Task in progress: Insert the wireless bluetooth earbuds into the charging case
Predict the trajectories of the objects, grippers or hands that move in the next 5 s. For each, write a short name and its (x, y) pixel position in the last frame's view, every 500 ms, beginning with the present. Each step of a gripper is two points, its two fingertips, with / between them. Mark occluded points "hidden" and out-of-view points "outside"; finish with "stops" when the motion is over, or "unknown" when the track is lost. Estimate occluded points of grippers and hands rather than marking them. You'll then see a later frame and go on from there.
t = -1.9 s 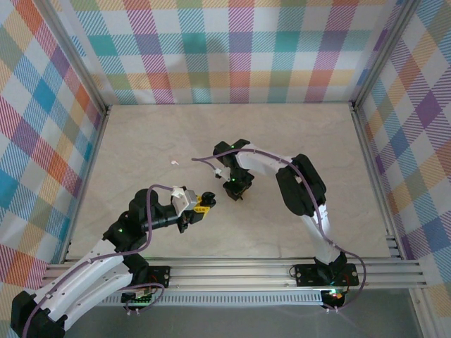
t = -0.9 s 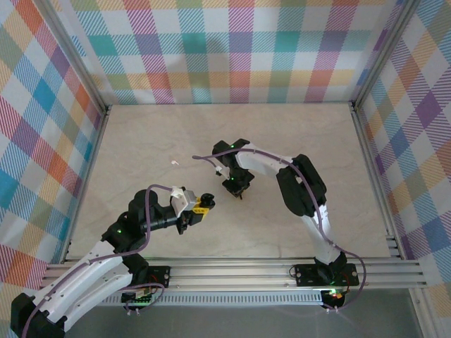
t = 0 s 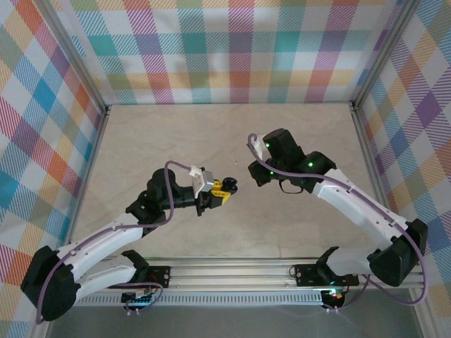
black round charging case: (229, 185) (242, 186) (244, 186) (239, 184) (237, 184) stops
robot's left gripper: (228, 190)/(229, 194) (244, 191)/(245, 195) (245, 188)/(246, 192) (241, 188)/(242, 192) (240, 187)/(241, 191) (235, 187)/(237, 191) stops
robot's right gripper: (252, 169)/(253, 168) (257, 171)/(258, 171) (244, 174)/(245, 173) (238, 178)/(238, 177) (239, 182)/(239, 181) (237, 184)/(237, 183) (234, 183)/(234, 181) (234, 181)/(234, 180) (234, 183)/(234, 182) (233, 187)/(233, 185) (230, 195)/(232, 183)

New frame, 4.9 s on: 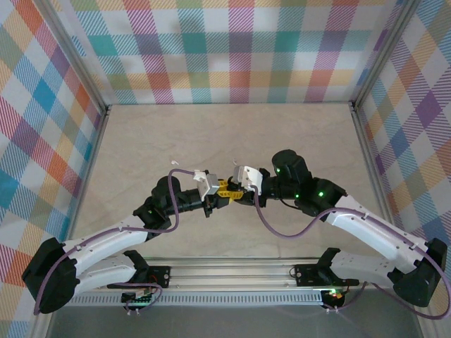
black round charging case: (234, 184) (233, 182) (230, 183) (230, 184) (229, 182) (228, 179) (221, 168) (221, 167) (223, 165) (223, 162) (221, 160)
robot's left gripper: (234, 188)/(235, 192) (233, 186)/(234, 190) (228, 187)/(230, 191) (229, 190)/(231, 194) (233, 185)/(234, 189) (234, 180)/(236, 184) (220, 169)/(222, 173) (221, 168)/(222, 171) (223, 168)/(224, 171) stops
robot's right gripper: (230, 194)/(232, 182) (230, 192)/(233, 178) (237, 159)/(247, 144) (224, 160)/(229, 157) (221, 169)/(224, 169) (228, 174)/(231, 173) (247, 170)/(253, 164) (244, 169)/(247, 161) (231, 173)/(233, 167) (229, 169)/(229, 165) (227, 167)/(227, 165)

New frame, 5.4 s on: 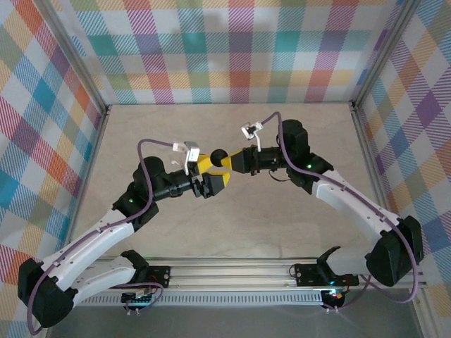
black round charging case: (219, 158) (215, 154) (211, 150) (208, 147) (209, 147) (209, 148) (209, 148) (209, 148) (209, 148) (209, 148) hidden
white charging case: hidden hidden hidden hidden hidden (278, 161) (278, 161) (278, 161) (270, 159) (255, 154) (249, 155)
robot's left gripper: (216, 160)/(229, 174) (172, 172)/(198, 175) (161, 186)/(188, 185) (163, 193)/(188, 192) (167, 190)/(193, 189) (185, 178)/(210, 178) (204, 179)/(225, 185) (203, 182)/(224, 190) (206, 188)/(223, 196) (215, 173)/(229, 183) (231, 158)/(243, 168)
robot's right gripper: (224, 162)/(225, 160) (215, 147)/(217, 148) (207, 151)/(209, 152) (209, 149)/(212, 150) (215, 146)/(223, 148) (264, 150)/(276, 154) (271, 157)/(286, 162) (272, 158)/(286, 163) (272, 161)/(281, 165) (248, 153)/(257, 157) (239, 151)/(247, 155)

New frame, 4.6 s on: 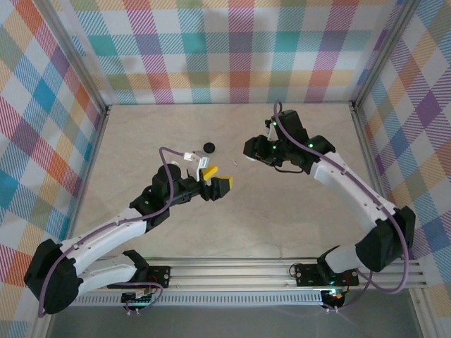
white charging case: (252, 154) (249, 155) (247, 154) (245, 151) (232, 143) (216, 135) (218, 137) (218, 139) (217, 139) (215, 143) (218, 150)
robot's left gripper: (218, 169)/(232, 178) (232, 155)/(244, 164) (239, 150)/(248, 157) (244, 152)/(247, 154) (227, 143)/(229, 144) (216, 139)/(217, 140) (218, 138)/(218, 139) (219, 140)/(219, 141) (216, 143)/(216, 143) (216, 142)/(216, 143) (202, 151)/(208, 157)
robot's right gripper: (246, 151)/(255, 155) (239, 150)/(247, 155) (239, 150)/(247, 156) (239, 148)/(248, 154) (247, 142)/(257, 146) (232, 138)/(236, 138) (224, 142)/(226, 142) (223, 142)/(224, 142) (222, 139)/(224, 139) (221, 140)/(221, 140) (225, 145)/(225, 143)

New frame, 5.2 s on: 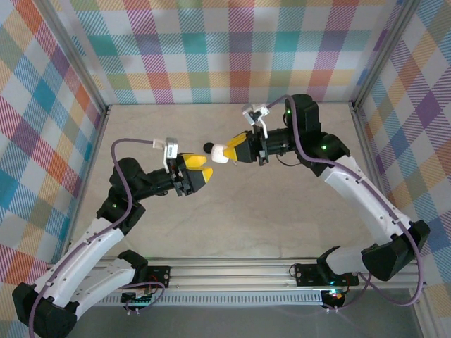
white charging case: (221, 154) (223, 167) (221, 166) (220, 166) (215, 170) (212, 173) (209, 176) (205, 180) (203, 182) stops
robot's left gripper: (205, 159)/(211, 169) (215, 163)/(219, 174) (221, 165)/(224, 174) (222, 169)/(223, 171) (217, 175)/(218, 178) (213, 178)/(214, 181) (204, 183)/(206, 185) (202, 184)/(204, 186) stops
robot's right gripper: (226, 152)/(226, 150) (227, 166)/(227, 164) (225, 165)/(225, 162) (225, 166)/(225, 161) (220, 159)/(223, 150) (219, 151)/(224, 144) (222, 147)/(230, 146) (224, 156)/(230, 154) (230, 162)/(235, 158) stops

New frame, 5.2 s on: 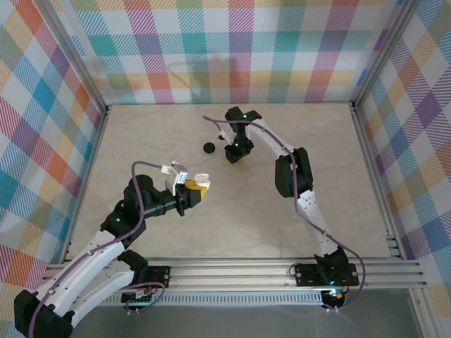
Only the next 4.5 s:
white charging case: (202, 182) (202, 182) (202, 180) (204, 179) (205, 177) (203, 174) (204, 173) (201, 172) stops
white earbud: (235, 163) (234, 164) (232, 157) (227, 157) (216, 167) (210, 170) (207, 170) stops
robot's left gripper: (203, 186)/(205, 188) (203, 186)/(205, 188) (203, 185)/(206, 187) (204, 183)/(206, 185) (206, 181)/(208, 185) (205, 179)/(207, 182) (206, 178)/(208, 181) (204, 176)/(206, 179) stops
robot's right gripper: (232, 161)/(236, 159) (231, 161)/(232, 160) (231, 154)/(231, 154) (228, 150)/(228, 150) (217, 161)/(218, 160) (211, 163)/(211, 163) (207, 163)/(207, 162) stops

